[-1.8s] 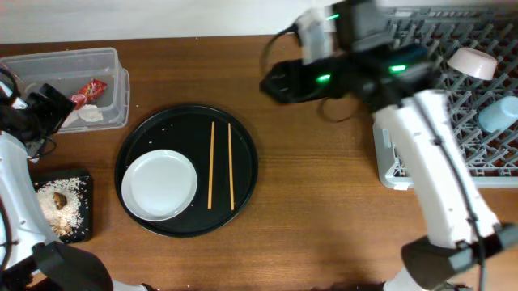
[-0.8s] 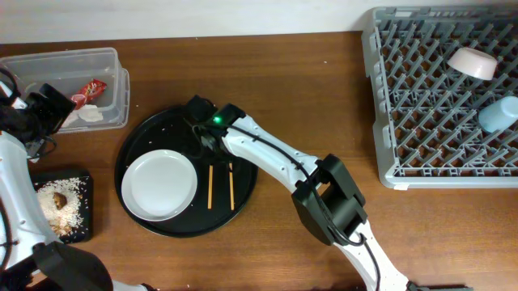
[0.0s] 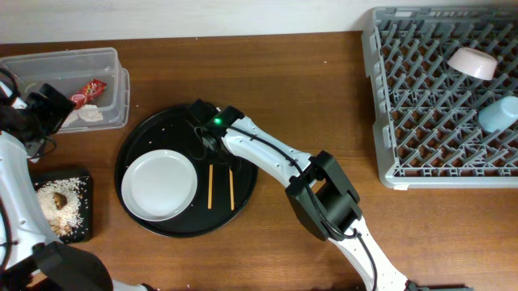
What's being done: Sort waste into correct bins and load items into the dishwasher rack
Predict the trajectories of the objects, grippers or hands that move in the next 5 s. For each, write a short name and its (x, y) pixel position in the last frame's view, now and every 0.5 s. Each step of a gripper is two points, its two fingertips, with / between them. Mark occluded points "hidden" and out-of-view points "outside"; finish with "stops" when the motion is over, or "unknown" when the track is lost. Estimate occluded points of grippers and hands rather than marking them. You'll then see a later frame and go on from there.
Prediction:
wooden chopstick: (231, 167) (234, 167) (325, 77) (372, 70) (396, 71) (388, 83) stops
wooden chopstick: (211, 166) (211, 166) (211, 166) (211, 166) (211, 166) (211, 166) (211, 166) (213, 166) (215, 166) (240, 135) (316, 92)
robot's right gripper: (230, 157)/(238, 156) (236, 157)/(237, 157) (331, 57)/(332, 57) (414, 40)/(414, 40) (396, 57)/(406, 57) (341, 71)/(354, 74) (217, 118)/(240, 117) (207, 147)/(223, 148) (215, 153)/(222, 153) (223, 137)/(224, 137) (400, 36)/(400, 36)

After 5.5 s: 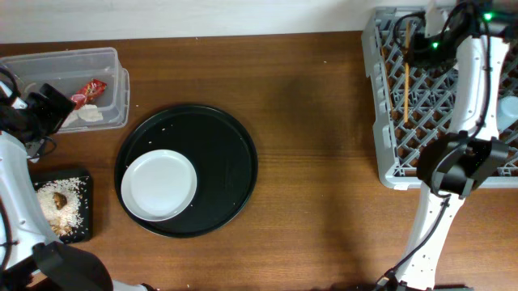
wooden chopstick: (406, 74) (389, 80) stops
white plate: (159, 185) (159, 185) (159, 185) (159, 185) (183, 153) (212, 114) (300, 68) (420, 37) (435, 43) (427, 49) (435, 51)
robot's right gripper: (410, 57)/(411, 57) (382, 60)/(405, 66) (248, 101)/(271, 96) (183, 171)/(201, 165) (192, 178)/(204, 175) (207, 162)/(207, 162) (352, 45)/(353, 45) (512, 36)/(512, 36) (470, 46)/(471, 46) (479, 43)/(479, 43) (488, 40)/(488, 40)

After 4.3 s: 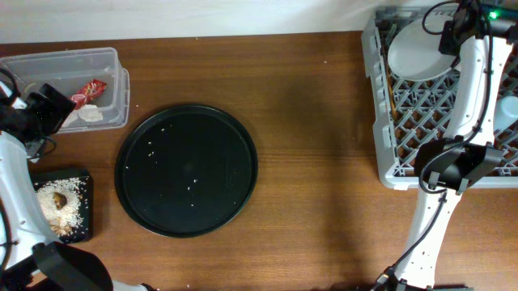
white plate: (424, 48) (432, 50) (433, 53) (426, 59) (423, 62) stops
robot's right gripper: (472, 44)/(472, 44) (485, 43)/(486, 43) (481, 39)/(482, 39) (423, 34)/(467, 42) (378, 38)/(428, 47) (336, 161)/(387, 161) (323, 178)/(371, 176) (357, 163)/(406, 165) (362, 176)/(404, 166) (370, 172)/(411, 171) (371, 176)/(415, 174)

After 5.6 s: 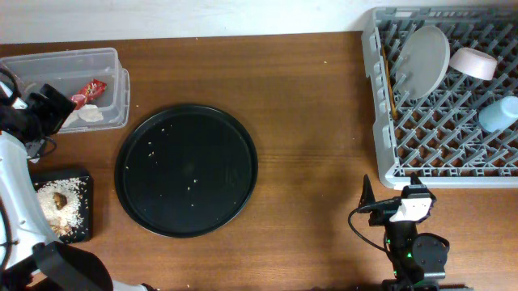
robot's left gripper: (45, 139)/(70, 103) (45, 139)/(70, 103) (37, 146)/(65, 110) (89, 166)/(126, 143) (125, 192)/(161, 176) (133, 193)/(170, 182) (143, 198)/(182, 194) (143, 188)/(185, 188) (138, 185)/(181, 185) (129, 185)/(175, 185) (129, 185)/(175, 185)

